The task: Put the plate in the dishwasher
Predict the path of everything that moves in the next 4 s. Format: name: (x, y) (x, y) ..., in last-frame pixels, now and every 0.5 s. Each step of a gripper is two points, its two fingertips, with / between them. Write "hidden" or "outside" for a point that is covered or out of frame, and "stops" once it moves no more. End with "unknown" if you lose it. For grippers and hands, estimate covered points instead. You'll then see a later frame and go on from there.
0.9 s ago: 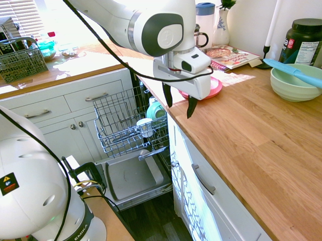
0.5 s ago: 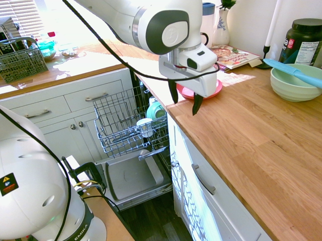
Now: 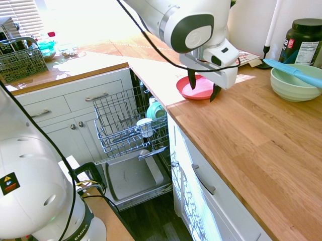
pink plate: (199, 87) (199, 87) (199, 87) (198, 86) (192, 85) (203, 64) (134, 65) (133, 98) (129, 108)
robot gripper: (193, 89)/(210, 102) (198, 91)/(214, 104) (198, 90)/(211, 102) (199, 94)/(206, 100) (203, 92)/(206, 96) (221, 57)/(223, 60) (143, 49)/(146, 51) (130, 83)/(135, 82) (125, 93)/(129, 93)

